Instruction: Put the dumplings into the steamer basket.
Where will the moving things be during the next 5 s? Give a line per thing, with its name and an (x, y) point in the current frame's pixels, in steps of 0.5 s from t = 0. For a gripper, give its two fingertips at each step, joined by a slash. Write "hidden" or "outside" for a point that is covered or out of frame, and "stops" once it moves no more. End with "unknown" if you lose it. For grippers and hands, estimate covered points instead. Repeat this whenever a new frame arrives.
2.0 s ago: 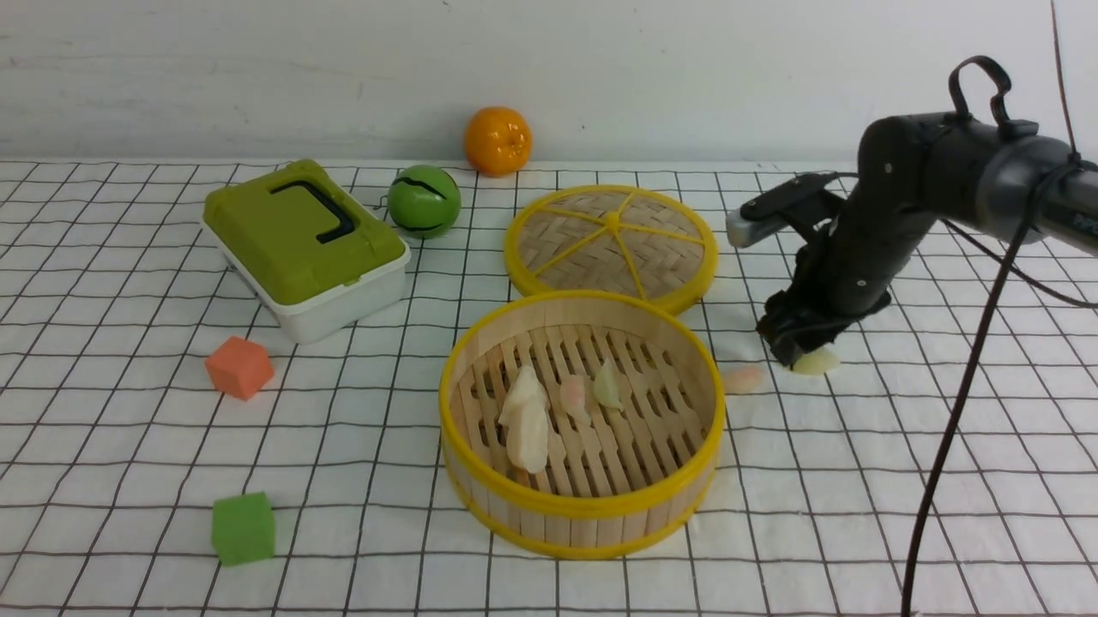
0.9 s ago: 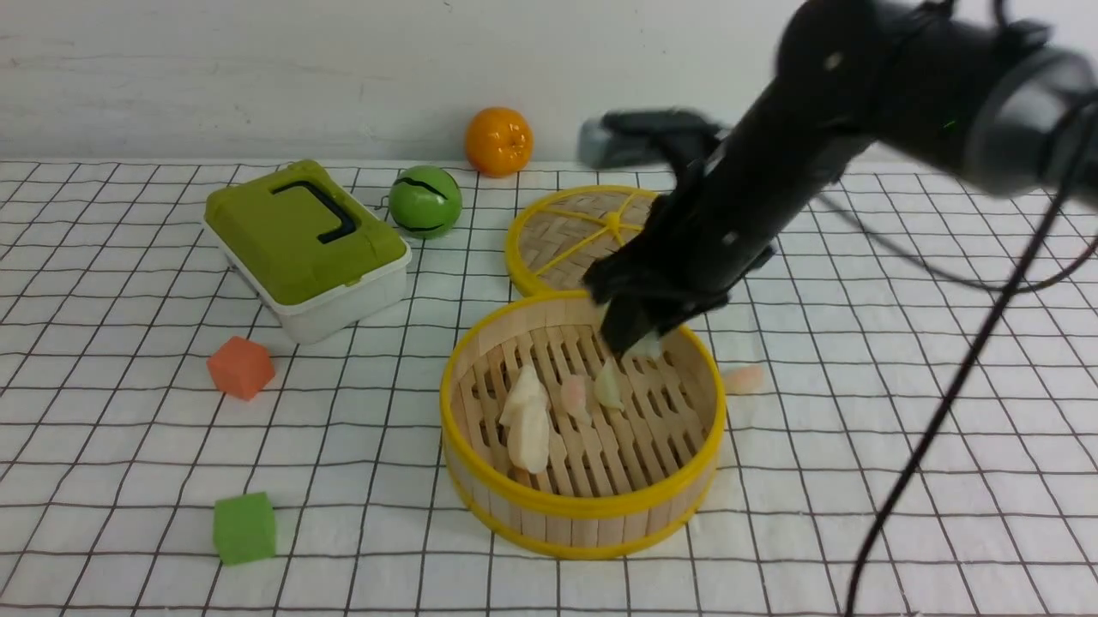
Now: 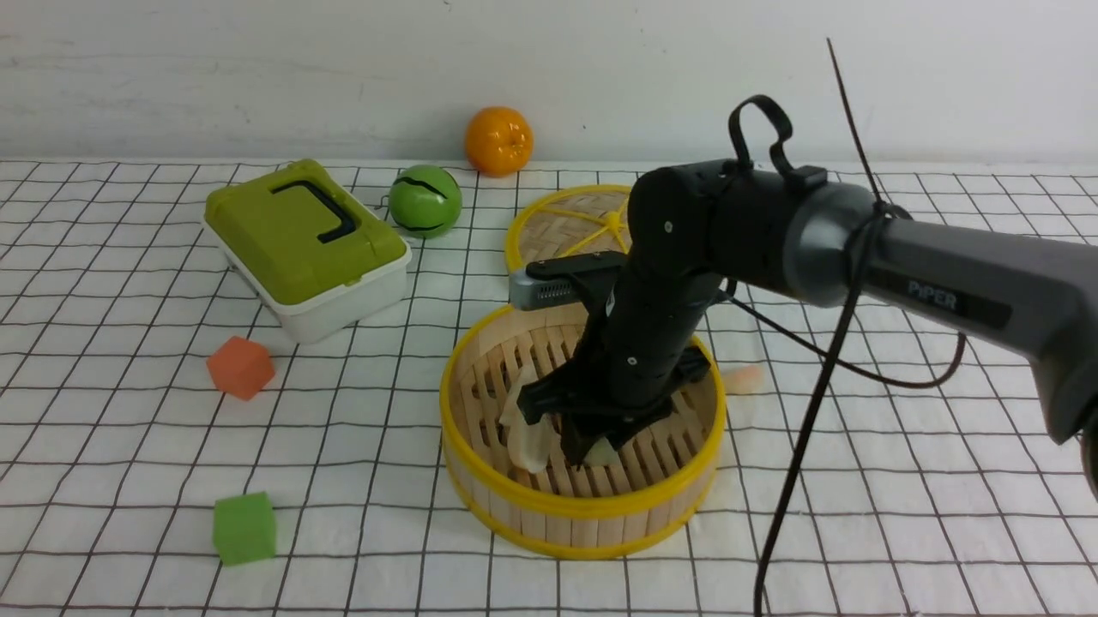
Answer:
pink dumpling: (741, 379) (741, 379) (741, 379) (741, 379) (789, 419) (801, 428) (803, 432) (808, 440) hidden hidden hidden
robot's right gripper: (566, 457)/(598, 448) (609, 338)/(674, 306) (741, 379)/(781, 349) (714, 344)/(746, 338) (765, 395)/(768, 394) (815, 396)/(826, 387) (795, 450)/(817, 425) (791, 446)/(804, 436) (771, 335)/(788, 329) (624, 425)/(641, 416) (616, 427)/(650, 414)

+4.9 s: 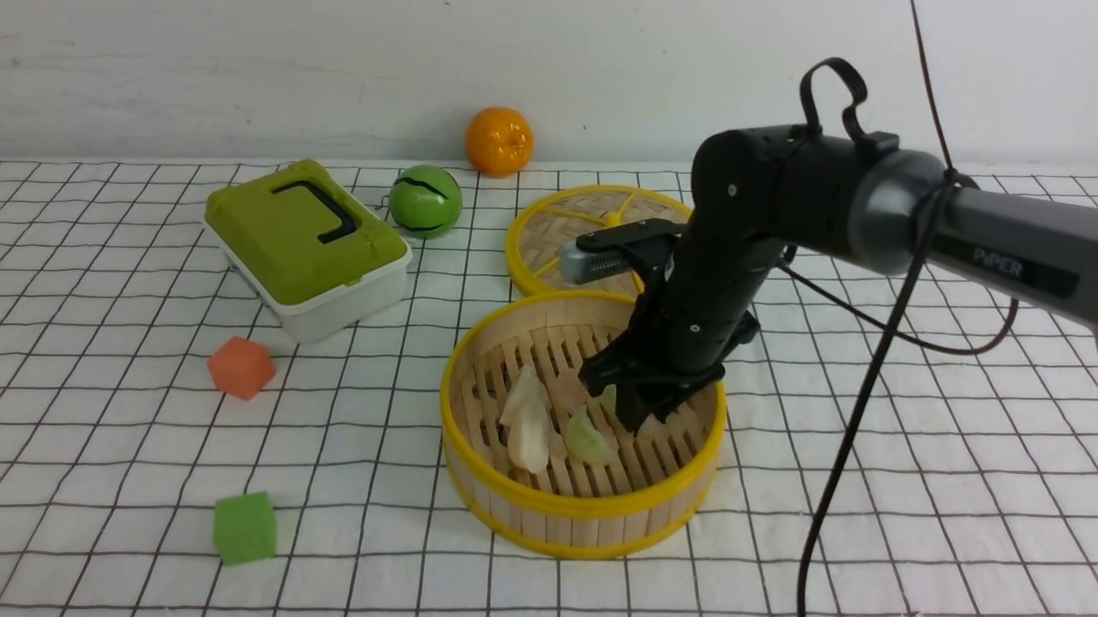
robot's right gripper: (621, 423)/(648, 413) (604, 436)/(647, 423) (659, 389)/(685, 379) (838, 106)/(839, 106) (643, 402)/(644, 402) (631, 403)/(632, 403) (642, 438)/(644, 437) (713, 284)/(715, 282) outside (1015, 478)/(1020, 475) outside

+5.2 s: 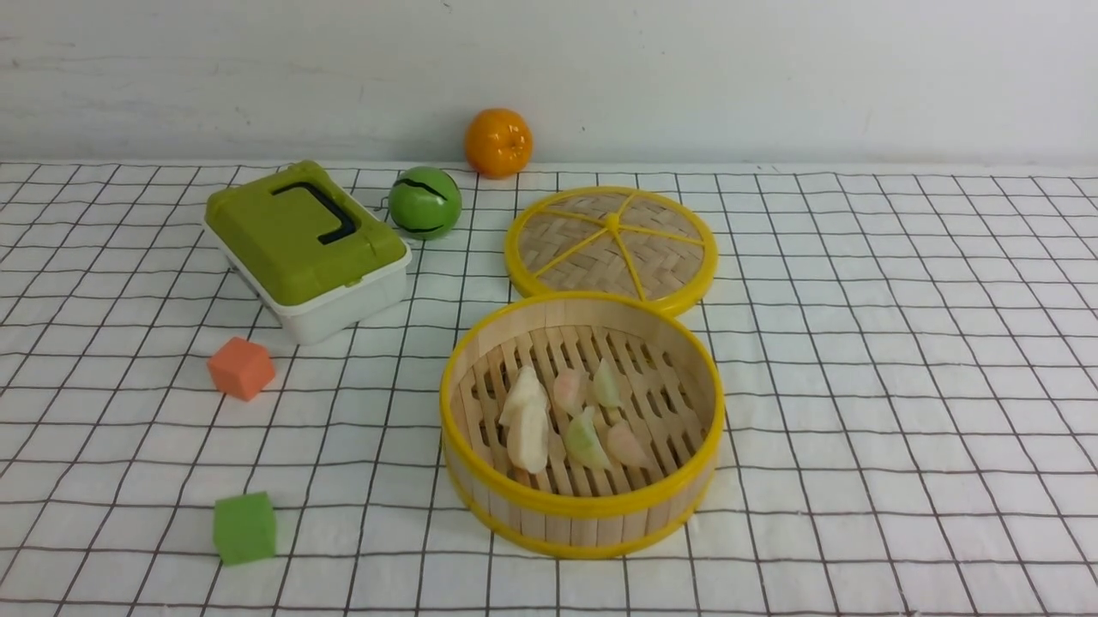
robot's left gripper: outside outside outside outside outside outside outside/(39, 615) outside outside stops

